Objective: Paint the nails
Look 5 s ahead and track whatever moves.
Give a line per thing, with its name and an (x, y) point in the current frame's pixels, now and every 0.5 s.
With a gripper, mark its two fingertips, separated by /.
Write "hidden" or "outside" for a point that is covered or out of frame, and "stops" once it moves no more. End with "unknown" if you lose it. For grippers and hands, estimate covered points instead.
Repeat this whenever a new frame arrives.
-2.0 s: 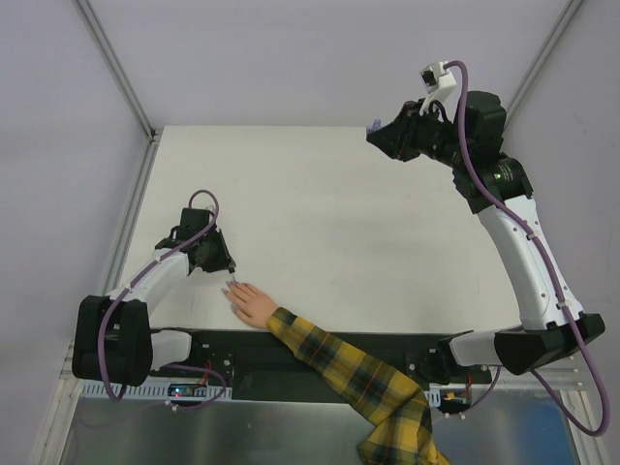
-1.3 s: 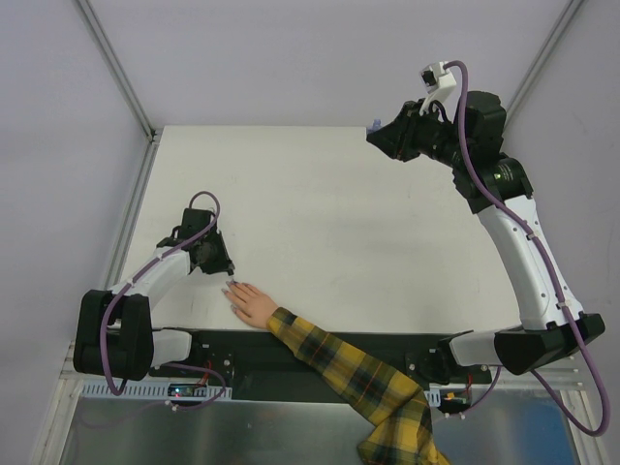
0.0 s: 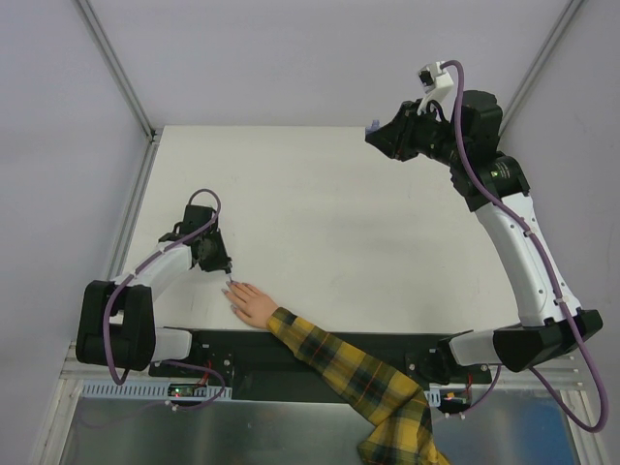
purple nail polish bottle: (374, 129) (374, 129) (374, 129) (374, 131) (374, 131) (374, 131) (373, 131) (372, 131) (372, 131) (377, 141) (365, 203)
black nail polish cap with brush: (228, 269) (227, 269) (227, 267) (229, 268) (230, 271) (229, 271) (227, 271) (226, 271) (224, 265) (227, 238) (252, 218)
robot's left gripper: (228, 266)/(230, 265) (227, 264)/(230, 263) (227, 261)/(230, 260) (229, 263)/(231, 262) (230, 266)/(233, 265) (229, 266)/(232, 265) (226, 267)/(228, 266) (226, 268)/(228, 267) (225, 261)/(227, 260) (222, 234)/(224, 233) (267, 203)/(270, 203)
robot's right gripper: (370, 136)/(374, 135) (370, 136)/(374, 135) (370, 136)/(374, 135) (370, 138)/(374, 137) (370, 138)/(374, 137) (370, 138)/(374, 137) (369, 138)/(374, 137) (368, 139)/(372, 137) (368, 139)/(372, 137) (372, 145)/(376, 144) (367, 218)/(371, 215)

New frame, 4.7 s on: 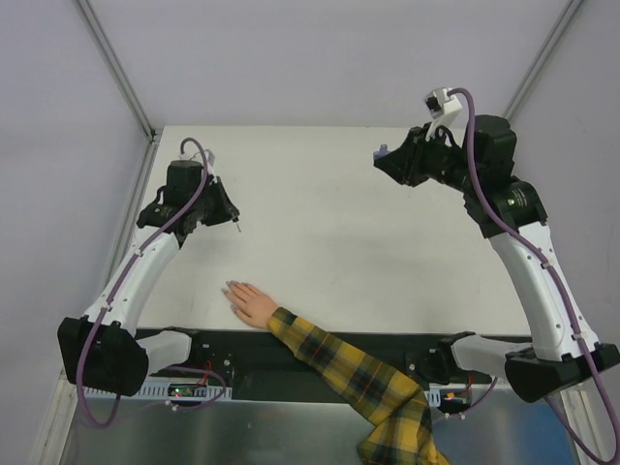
purple nail polish bottle: (382, 154) (350, 248) (320, 252) (317, 243) (317, 239) (316, 238) (314, 238) (313, 237) (311, 236) (310, 233) (307, 229)
black nail polish cap with brush: (235, 219) (267, 217) (279, 216) (295, 205) (302, 209) (304, 211) (304, 213) (304, 215) stops
robot's left gripper: (236, 213)/(238, 212) (270, 209)/(272, 210) (282, 207)/(284, 209) (297, 195)/(298, 196) (306, 200)/(306, 202) (306, 205)/(307, 206) (307, 205)/(307, 207) (307, 206)/(307, 207) (307, 209)/(307, 211) stops
robot's right gripper: (377, 161)/(382, 160) (349, 254)/(352, 251) (317, 258)/(320, 253) (312, 249)/(315, 244) (313, 243)/(316, 237) (311, 243)/(314, 237) (309, 241)/(312, 236) (308, 242)/(311, 237) (306, 241)/(308, 235) (305, 238)/(308, 232) (302, 234)/(305, 229)

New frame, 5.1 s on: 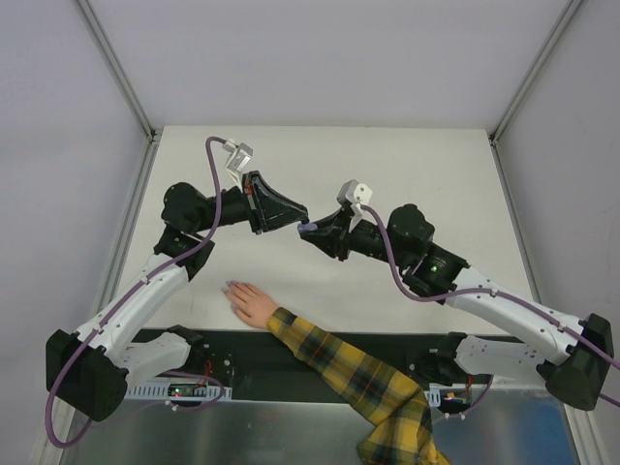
purple nail polish bottle: (307, 229) (306, 222) (307, 223) (313, 225) (321, 217) (325, 203) (332, 197) (334, 196) (331, 207) (322, 245) (322, 216)
black nail polish cap with brush: (303, 218) (303, 212) (303, 211) (310, 212) (318, 204) (322, 189) (329, 183) (330, 182) (328, 194) (317, 231) (319, 203)
robot's left gripper: (308, 211)/(308, 213) (306, 206)/(307, 209) (308, 208)/(308, 211) (314, 220)/(312, 225) (308, 216)/(305, 247) (305, 174)/(323, 193) (316, 168)/(337, 179) (327, 171)/(342, 178) (336, 189)/(340, 192) (330, 233)/(329, 239) (314, 198)/(318, 234)
robot's right gripper: (302, 232)/(305, 227) (302, 225)/(305, 220) (301, 227)/(302, 222) (306, 240)/(306, 234) (315, 222)/(316, 216) (319, 202)/(324, 197) (326, 195)/(332, 191) (325, 197)/(330, 192) (324, 206)/(329, 200) (314, 250)/(313, 243) (316, 223)/(316, 216)

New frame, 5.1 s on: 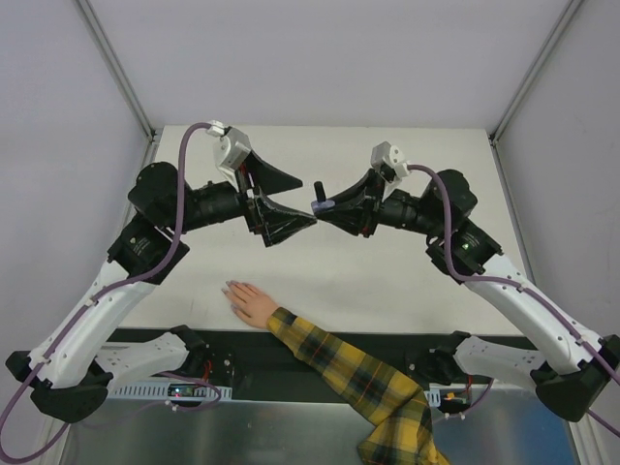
purple nail polish bottle: (323, 206) (319, 183) (313, 191) (314, 199) (308, 197) (303, 195) (301, 190) (305, 193) (310, 196) (309, 197) (294, 198)
black nail polish cap with brush: (320, 193) (315, 169) (309, 178) (309, 186) (303, 184) (297, 181) (295, 177) (300, 179) (306, 181) (305, 182) (289, 183)
robot's left gripper: (303, 182)/(317, 215) (304, 157)/(323, 171) (313, 169)/(316, 172) (324, 192)/(324, 196) (318, 188)/(319, 226) (288, 165)/(304, 181) (292, 168)/(302, 176) (306, 176)/(308, 178) (313, 186)/(312, 198) (294, 168)/(308, 197) (281, 166)/(297, 178)
robot's right gripper: (316, 211)/(318, 205) (313, 183)/(317, 178) (305, 191)/(309, 186) (307, 212)/(306, 206) (312, 203)/(313, 198) (302, 194)/(306, 189) (296, 193)/(301, 188) (298, 191)/(302, 186) (304, 206)/(303, 201) (299, 209)/(302, 204) (288, 199)/(293, 194)

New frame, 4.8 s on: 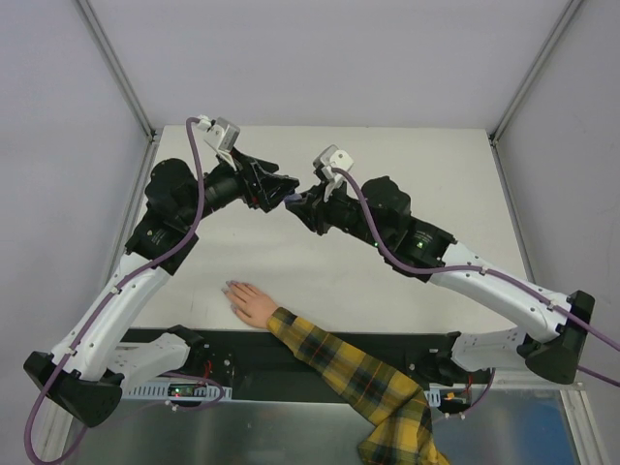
purple nail polish bottle: (294, 200) (294, 193) (302, 207) (300, 215) (287, 210) (288, 201) (304, 204) (313, 214) (303, 205) (301, 193) (314, 191)
black nail polish cap with brush: (289, 185) (290, 180) (297, 194) (295, 201) (283, 196) (285, 188) (299, 192) (305, 202) (297, 192) (296, 180) (309, 178)
robot's left gripper: (279, 166)/(298, 179) (292, 174)/(295, 176) (312, 185)/(312, 189) (311, 187)/(312, 218) (289, 172)/(300, 187) (293, 175)/(297, 179) (312, 184)/(312, 188) (312, 185)/(314, 213) (294, 174)/(307, 191) (296, 178)/(300, 181) (307, 182)/(307, 183)
robot's right gripper: (288, 203)/(292, 198) (286, 196)/(290, 191) (299, 207)/(300, 201) (305, 219)/(305, 213) (280, 214)/(283, 208) (286, 202)/(290, 197) (300, 206)/(304, 200) (310, 215)/(312, 209) (299, 207)/(304, 203) (298, 194)/(304, 190) (307, 196)/(311, 190)

